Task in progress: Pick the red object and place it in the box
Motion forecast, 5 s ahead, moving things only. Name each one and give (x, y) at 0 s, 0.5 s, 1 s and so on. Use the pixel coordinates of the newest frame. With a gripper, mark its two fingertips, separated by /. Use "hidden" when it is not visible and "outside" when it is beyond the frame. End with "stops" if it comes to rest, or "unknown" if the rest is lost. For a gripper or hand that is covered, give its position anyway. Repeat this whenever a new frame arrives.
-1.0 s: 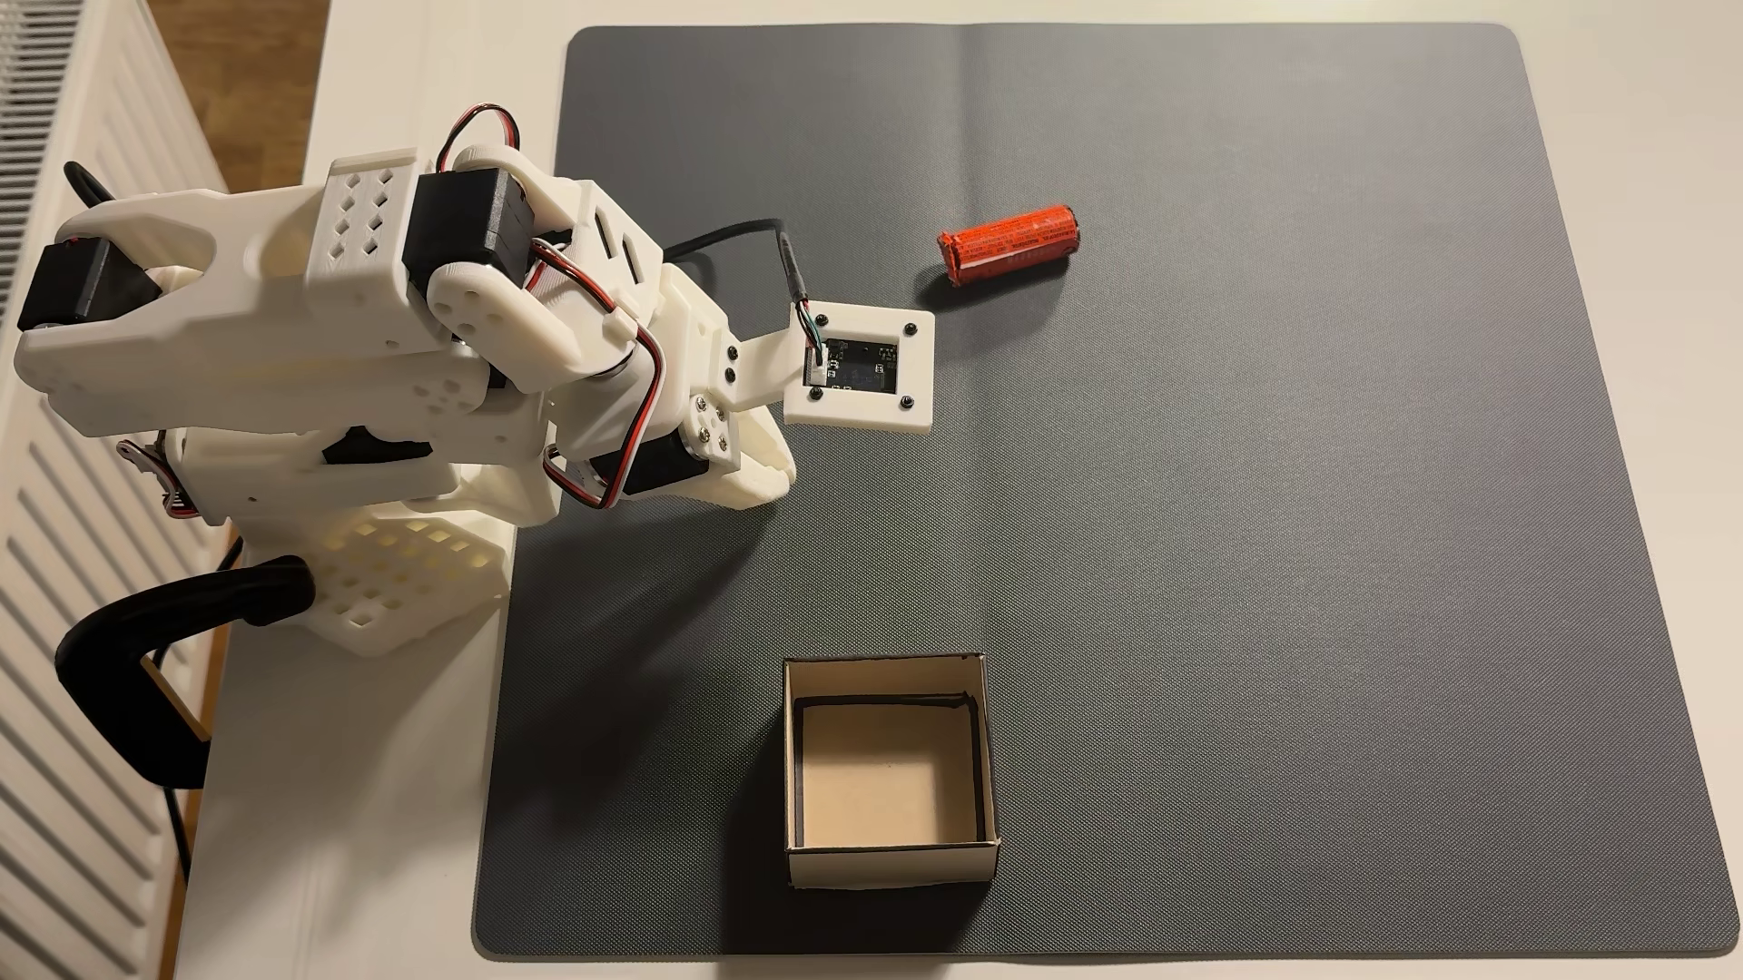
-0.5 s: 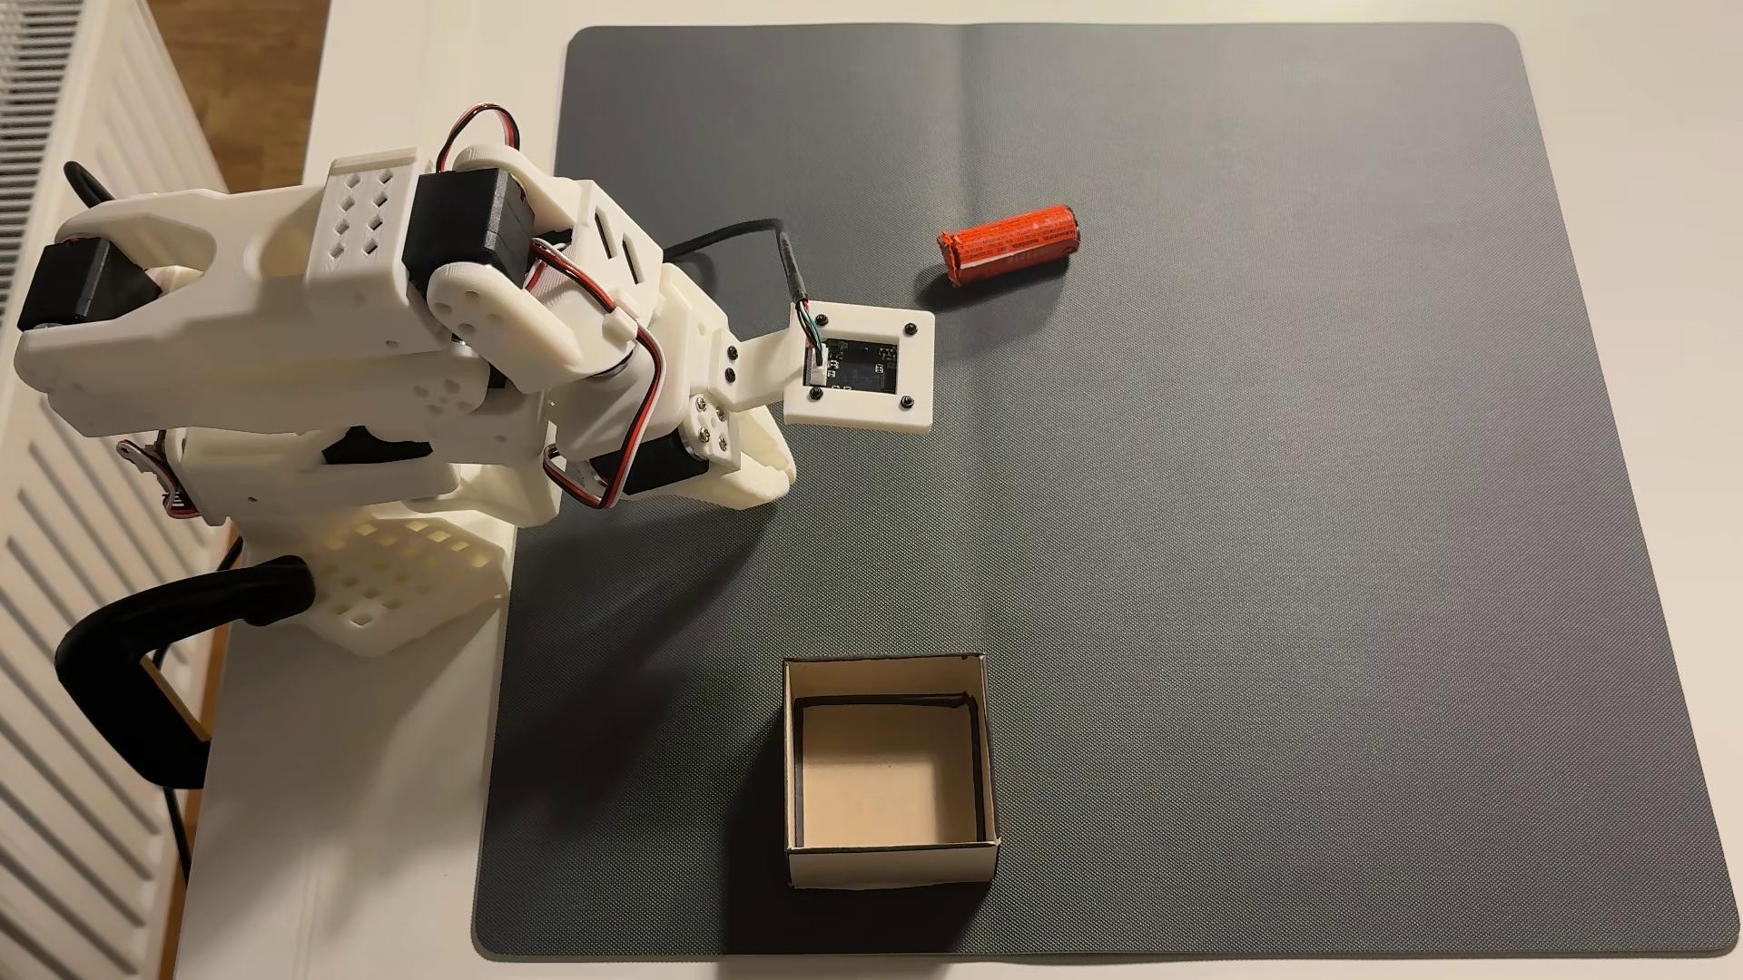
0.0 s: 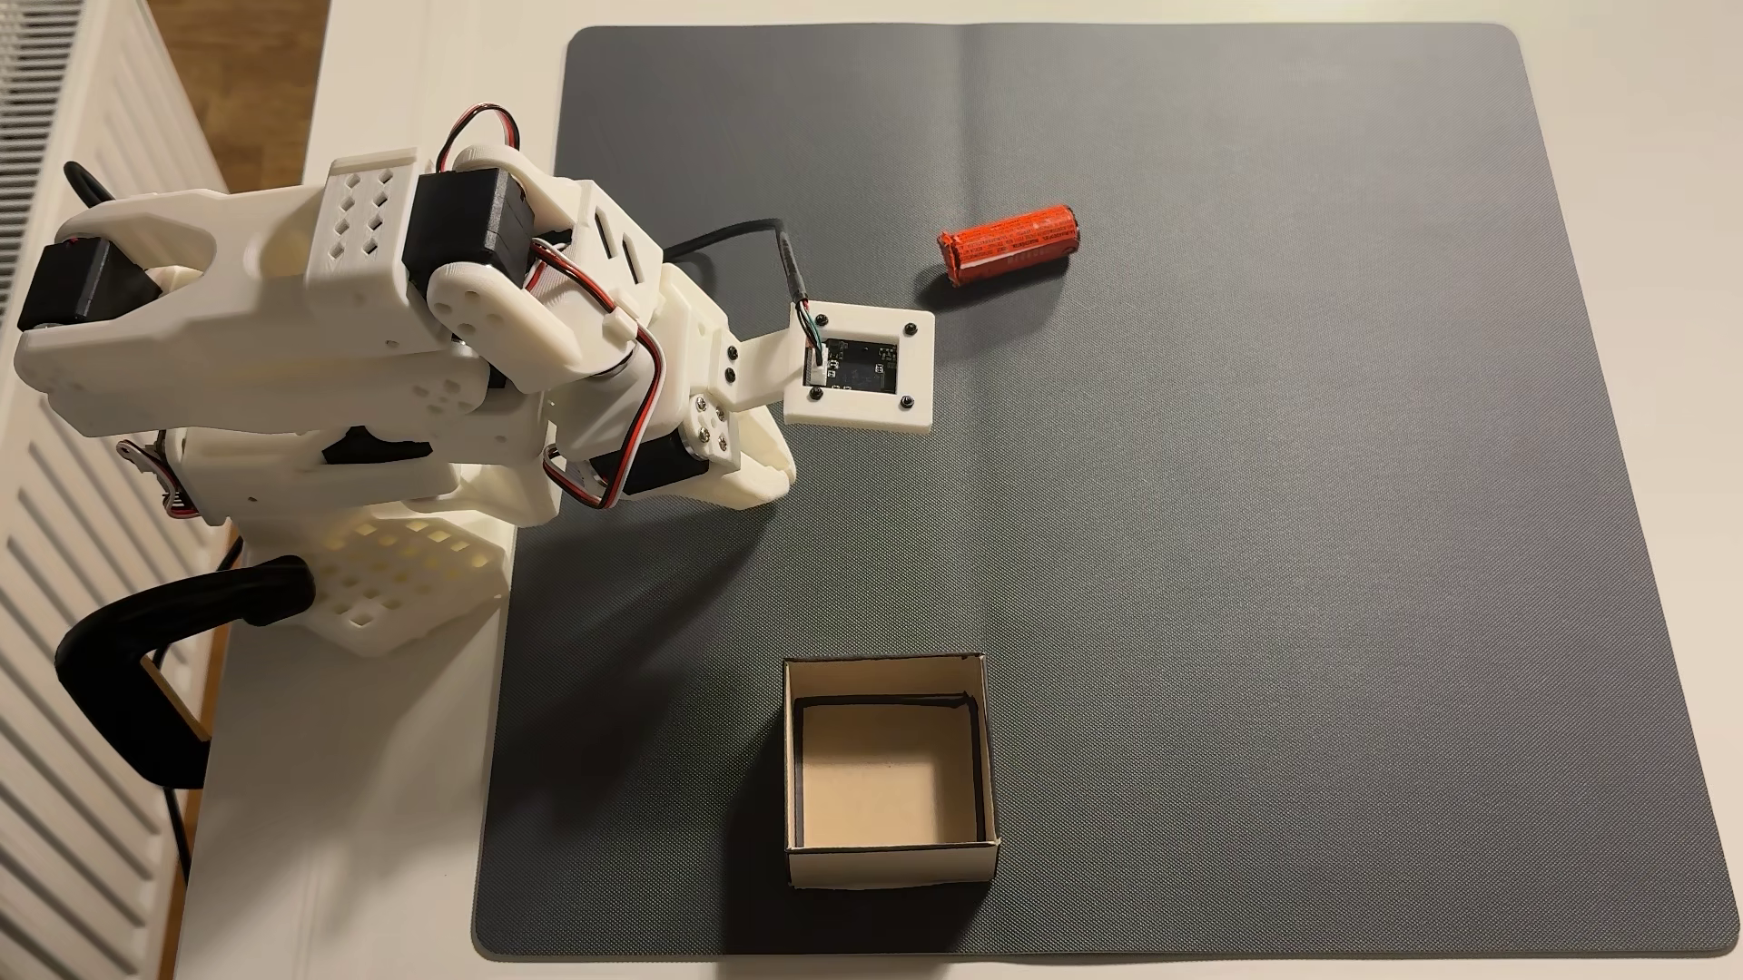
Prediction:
red cylindrical battery: (1010, 245) (1010, 245) (1010, 245) (1010, 245) (1010, 245) (1010, 245) (1012, 247) (1016, 252) (1022, 246) (1040, 196) (991, 353)
gripper: (831, 497)/(831, 497) (831, 497)/(831, 497) (911, 362)/(911, 362) (1004, 154)/(1004, 154) (993, 155)/(993, 155) (1063, 143)/(1015, 184) (1082, 217)/(1025, 259) (1068, 244)/(1012, 284) (1084, 245)/(1062, 260) (1116, 182)/(1094, 199) (1125, 234)/(1106, 258)

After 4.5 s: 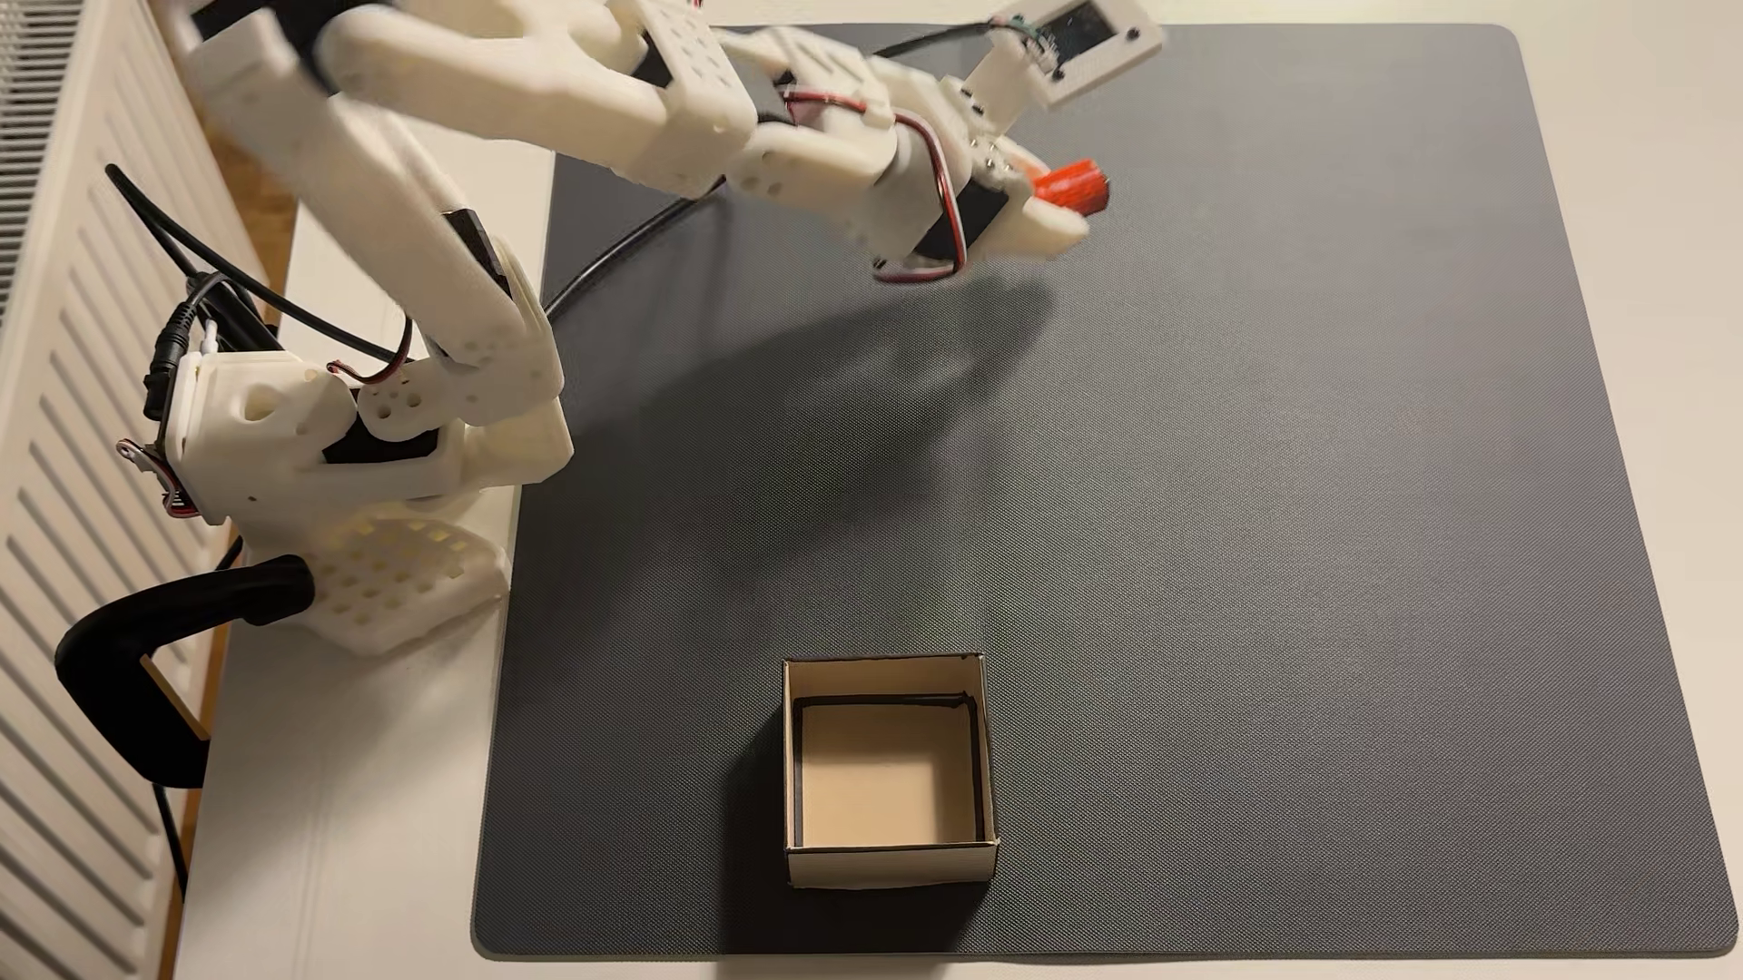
red cylindrical battery: (1040, 196) (991, 353) (941, 509) (901, 634) (923, 740) (956, 705) stops
gripper: (1116, 182)/(1094, 199) (1125, 234)/(1106, 258) (993, 574)/(975, 589) (950, 644)/(933, 659) (958, 637)/(929, 662) (1032, 412)/(1025, 419) (982, 405)/(982, 405) (842, 482)/(842, 482) stops

